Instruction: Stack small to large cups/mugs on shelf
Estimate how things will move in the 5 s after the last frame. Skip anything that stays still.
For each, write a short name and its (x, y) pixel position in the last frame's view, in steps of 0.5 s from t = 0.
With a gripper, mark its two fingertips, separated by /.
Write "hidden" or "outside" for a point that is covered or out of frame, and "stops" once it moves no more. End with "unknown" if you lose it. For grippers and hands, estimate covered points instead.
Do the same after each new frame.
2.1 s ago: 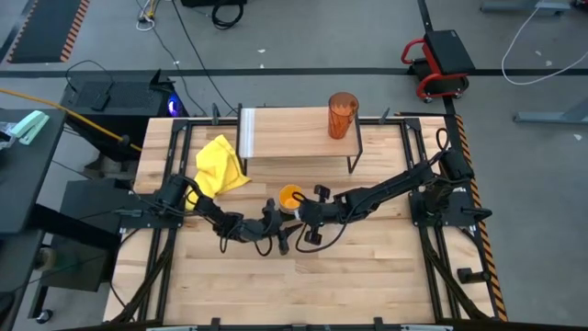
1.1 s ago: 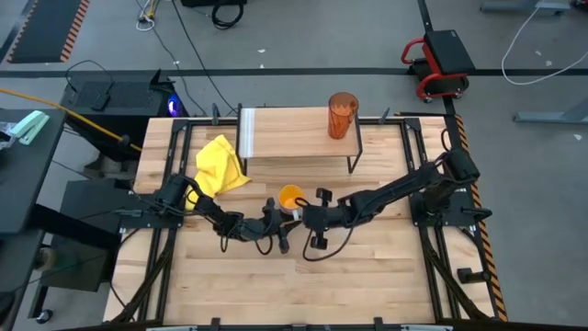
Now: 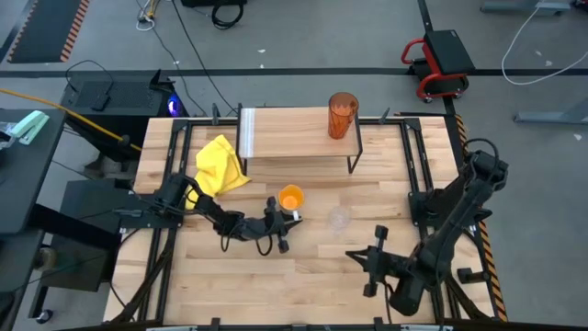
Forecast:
white mug with orange interior: (291, 200) (291, 198) (284, 165) (288, 143) (293, 121) (298, 121) stops
robot's left gripper: (301, 218)/(302, 220) (299, 216)/(300, 218) (294, 186)/(294, 188) (297, 160)/(297, 162) (302, 143)/(303, 144) (305, 143)/(305, 145) (307, 143)/(307, 144) (306, 142)/(307, 145) (306, 141)/(306, 146) (301, 141)/(302, 146) (293, 143)/(294, 149)

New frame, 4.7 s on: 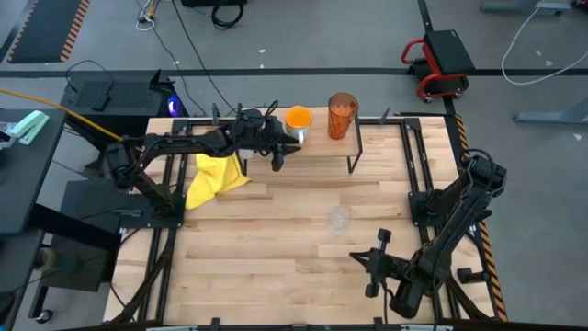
clear plastic cup: (339, 220) (339, 220) (339, 220) (339, 220) (338, 219) (335, 218) (327, 217) (318, 218) (308, 220) (297, 222) (290, 224)
robot's left gripper: (298, 142)/(300, 148) (288, 150)/(289, 156) (267, 194)/(268, 200) (257, 228)/(259, 234) (255, 224)/(256, 230) (266, 224)/(267, 230) (271, 221)/(273, 227) (271, 221)/(273, 227) (271, 221)/(273, 227) (271, 221)/(273, 226) (270, 233)/(271, 239)
robot's right gripper: (350, 254)/(350, 254) (351, 253)/(351, 253) (359, 262)/(359, 262) (365, 263)/(365, 262) (346, 228)/(346, 228) (350, 221)/(350, 220) (339, 216)/(339, 216) (328, 216)/(328, 216) (319, 212)/(319, 212) (311, 216)/(311, 216) (302, 218)/(302, 218)

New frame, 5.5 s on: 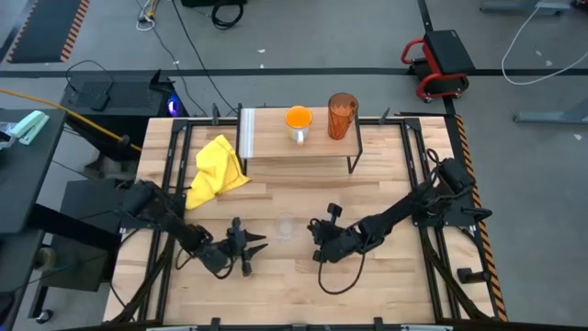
clear plastic cup: (286, 227) (286, 227) (286, 227) (286, 227) (286, 224) (283, 222) (276, 203) (269, 184) (262, 165) (255, 139) (258, 130)
robot's left gripper: (266, 238)/(268, 244) (275, 239)/(276, 245) (283, 241)/(283, 248) (287, 239)/(287, 245) (287, 238)/(287, 240) (287, 239)/(287, 239) (286, 238)/(286, 238) (277, 212)/(277, 212) (268, 179)/(268, 179) (262, 154)/(262, 154) (269, 143)/(269, 143)
robot's right gripper: (307, 226)/(307, 226) (306, 221)/(306, 221) (302, 223)/(302, 223) (302, 225)/(302, 224) (302, 225)/(302, 224) (302, 225)/(302, 224) (305, 233)/(305, 233) (309, 236)/(309, 236) (311, 240)/(311, 240) (311, 240)/(311, 240) (310, 234)/(310, 234)

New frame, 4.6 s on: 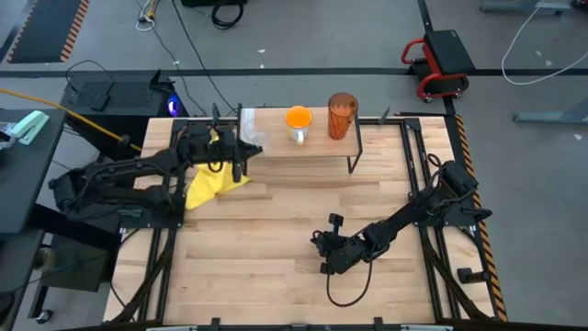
clear plastic cup: (254, 134) (259, 129) (264, 125) (264, 125) (264, 126) stops
robot's left gripper: (262, 150)/(262, 150) (269, 142)/(269, 142) (268, 140)/(269, 141) (268, 140)/(269, 141) (267, 141)/(267, 143) (258, 145)/(259, 148) (260, 145)/(260, 147) (262, 144)/(263, 146) (259, 138)/(260, 139) (260, 142)/(261, 144) (252, 153)/(253, 154)

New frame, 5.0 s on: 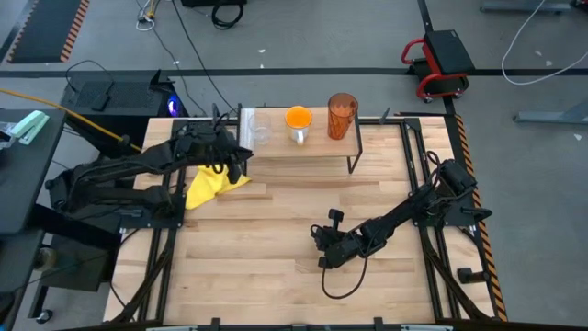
robot's left gripper: (252, 153)/(253, 154) (248, 179)/(248, 180) (248, 190)/(248, 192) (249, 205)/(249, 206) (248, 234)/(247, 235) (246, 226)/(245, 228) (229, 188)/(229, 190) (220, 189)/(220, 190) (221, 193)/(221, 194) (232, 194)/(231, 196) (232, 187)/(232, 188)
robot's right gripper: (312, 235)/(312, 235) (313, 238)/(313, 238) (323, 236)/(323, 235) (347, 245)/(347, 245) (370, 277)/(370, 276) (364, 265)/(364, 264) (404, 192)/(403, 191) (419, 196)/(418, 195) (397, 203)/(397, 202) (380, 211)/(380, 210) (378, 213)/(377, 212)

